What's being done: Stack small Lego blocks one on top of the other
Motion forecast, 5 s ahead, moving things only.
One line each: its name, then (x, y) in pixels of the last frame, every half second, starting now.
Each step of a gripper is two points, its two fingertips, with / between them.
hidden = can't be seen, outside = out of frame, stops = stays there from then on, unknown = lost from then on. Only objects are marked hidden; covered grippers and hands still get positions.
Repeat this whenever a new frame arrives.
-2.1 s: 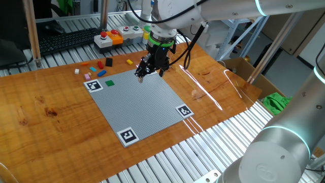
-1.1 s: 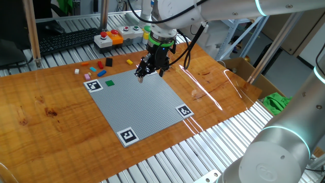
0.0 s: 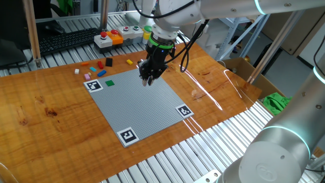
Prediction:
gripper: (143, 86)/(149, 86) (143, 87)/(143, 87) (139, 88)/(139, 88) (132, 87)/(132, 87) (126, 84)/(126, 84) (125, 84)/(125, 84) (126, 83)/(126, 83) (126, 83)/(126, 83) (125, 83)/(125, 83) (125, 83)/(125, 83) (121, 82)/(121, 82)

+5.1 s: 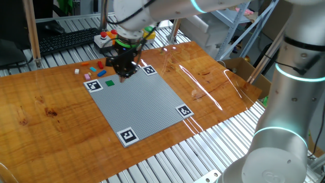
gripper: (119, 81)/(119, 81) (107, 74)/(110, 76) (100, 67)/(104, 69) (98, 62)/(101, 64) (97, 62)/(101, 64) (96, 61)/(102, 64) (96, 60)/(103, 64) (97, 61)/(101, 64) (93, 59)/(99, 63) stops

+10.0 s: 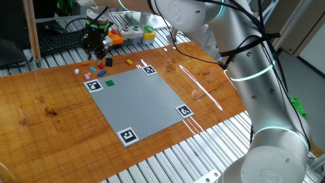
gripper: (90, 60)/(97, 64) (89, 59)/(96, 63) (90, 60)/(98, 65) (86, 60)/(95, 66) (88, 64)/(94, 69) (87, 64)/(93, 69) stops

